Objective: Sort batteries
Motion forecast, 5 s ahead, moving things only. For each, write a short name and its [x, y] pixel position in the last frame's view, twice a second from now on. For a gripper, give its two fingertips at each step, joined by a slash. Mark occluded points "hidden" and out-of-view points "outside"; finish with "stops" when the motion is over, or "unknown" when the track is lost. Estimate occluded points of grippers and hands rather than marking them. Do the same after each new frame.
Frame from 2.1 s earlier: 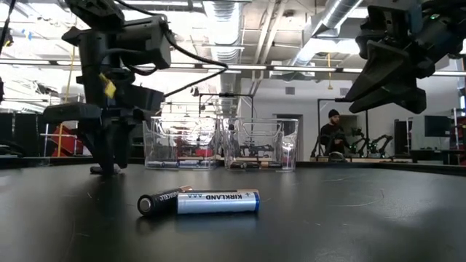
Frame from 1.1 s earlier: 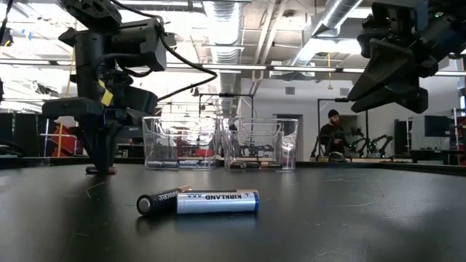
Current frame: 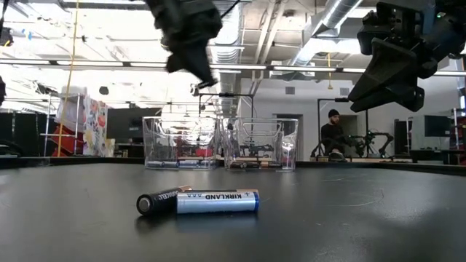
black and copper Duracell battery: [207, 84] [251, 97] [250, 125] [249, 153] [249, 164] stops
robot's left gripper: [211, 85]/[211, 85] [255, 97]/[255, 97] [253, 144]/[255, 144] [253, 139]/[258, 139] [233, 104]/[237, 103] [184, 60]/[187, 56] [89, 55]/[91, 45] [97, 106]/[92, 104] [38, 96]/[5, 90] outside outside
robot's right gripper: [350, 100]/[353, 110] [337, 104]/[342, 114] [328, 108]/[335, 117] [326, 109]/[333, 118] [331, 106]/[338, 115] [350, 101]/[354, 111] [351, 99]/[355, 110] [344, 90]/[349, 103] [336, 80]/[342, 94] [332, 78]/[338, 92] [332, 78]/[338, 92]

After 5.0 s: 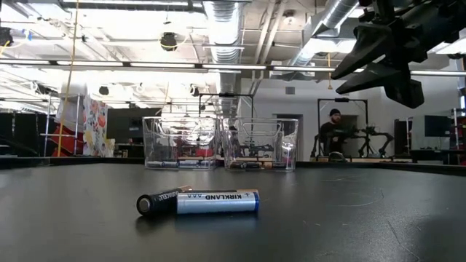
silver and blue Kirkland battery: hidden hidden hidden hidden hidden [175, 65] [200, 111] [198, 146] [197, 161] [196, 164] [195, 164]
robot's left gripper: outside outside outside outside [31, 119]/[27, 119] [180, 68]/[180, 68] [203, 113]/[204, 113] [201, 150]/[201, 150] [195, 162]/[195, 162] [194, 160]/[194, 160] [194, 135]/[196, 134]
robot's right gripper: [332, 78]/[338, 92] [333, 78]/[339, 92] [333, 79]/[339, 93] [335, 83]/[340, 96] [330, 87]/[333, 97] [341, 98]/[344, 106] [338, 108]/[344, 116] [325, 113]/[334, 121] stops

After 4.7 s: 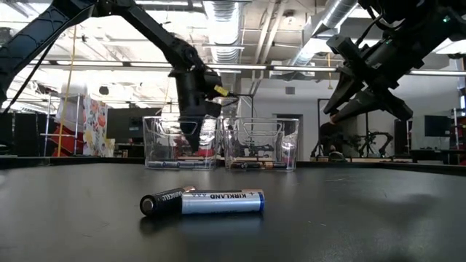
black and copper Duracell battery: [167, 202] [167, 202] [167, 202] [167, 202] [167, 202] [167, 202] [167, 202] [167, 202] [137, 199] [114, 198] [107, 195]
black and copper Duracell battery: [226, 199] [226, 199] [226, 199] [226, 199] [226, 199] [226, 199] [226, 199] [226, 199] [232, 199] [245, 198] [246, 198]
robot's left gripper: [194, 151]/[195, 150] [199, 115]/[201, 112] [195, 63]/[195, 56] [143, 78]/[138, 68] [126, 95]/[120, 86] [100, 98]/[90, 88] [87, 112]/[77, 104] stops
robot's right gripper: [324, 113]/[333, 121] [325, 114]/[333, 122] [321, 109]/[328, 117] [302, 46]/[303, 56] [281, 52]/[282, 60] [240, 75]/[248, 86] [196, 115]/[210, 126] [172, 162]/[176, 162] [186, 195]/[178, 185] [159, 197]/[157, 187] [113, 210]/[120, 199]

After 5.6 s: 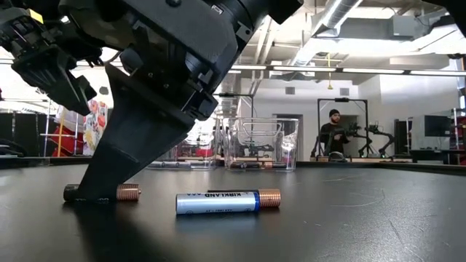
black and copper Duracell battery: [102, 193] [164, 141] [213, 96] [242, 102] [251, 151] [254, 163] stops
robot's left gripper: [86, 113]/[76, 104] [86, 113]/[76, 104] [86, 113]/[76, 104] [95, 115]/[88, 108] [99, 115]/[93, 109] [103, 116]/[97, 110] stops
robot's right gripper: [117, 218]/[118, 218] [155, 152]/[156, 152] [213, 86]/[213, 87] [241, 92]/[242, 93] [249, 150]/[249, 150] [253, 164]/[254, 164] [253, 161]/[256, 161] [260, 135]/[264, 135] [257, 63]/[262, 67] outside/[267, 5] [321, 52]/[322, 65]

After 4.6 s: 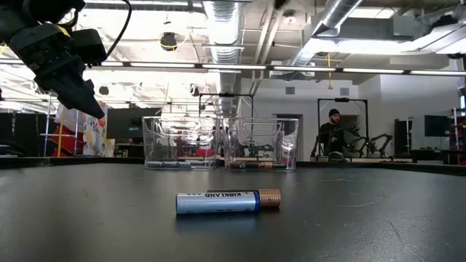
black and copper Duracell battery: [244, 198] [244, 198] [244, 198] [244, 198] [244, 198] [242, 197] [237, 195] [234, 194] [199, 162] [200, 106] [237, 92]
silver and blue Kirkland battery: [218, 202] [218, 202] [218, 202] [218, 202] [218, 202] [214, 202] [205, 201] [206, 201] [199, 200] stops
robot's left gripper: [102, 116]/[97, 110] [101, 116]/[97, 110] [101, 116]/[97, 110] [101, 117]/[97, 110] [100, 117]/[97, 110] [89, 130]/[86, 125] stops
robot's right gripper: [278, 1]/[282, 12] [322, 58]/[323, 75] [406, 113]/[389, 125] [392, 167]/[380, 172] [355, 139]/[315, 149] [271, 204]/[247, 200] [259, 216]/[247, 211] [252, 214]/[249, 213] [206, 163]/[207, 165] [198, 96]/[200, 98] [236, 85]/[238, 86]

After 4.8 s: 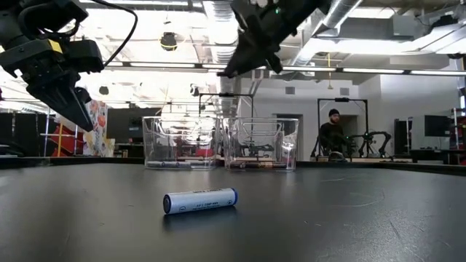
black and copper Duracell battery: [229, 74] [249, 118] [258, 157] [258, 164] stops
robot's left gripper: [91, 130]/[85, 126] [95, 128]/[90, 124] [99, 126]/[95, 122] [98, 126]/[95, 122] [98, 126]/[95, 122] [98, 126]/[95, 122] [91, 145]/[86, 140] [96, 169]/[90, 168] [124, 140]/[128, 134] [163, 135]/[176, 131] [216, 182]/[244, 190]
robot's right gripper: [226, 74]/[228, 76] [245, 119]/[247, 120] [258, 160]/[259, 160] [256, 166]/[258, 166] [257, 154]/[260, 155] [256, 116]/[262, 118] [248, 47]/[256, 53] [295, 59]/[304, 66] [440, 118]/[443, 130] outside outside

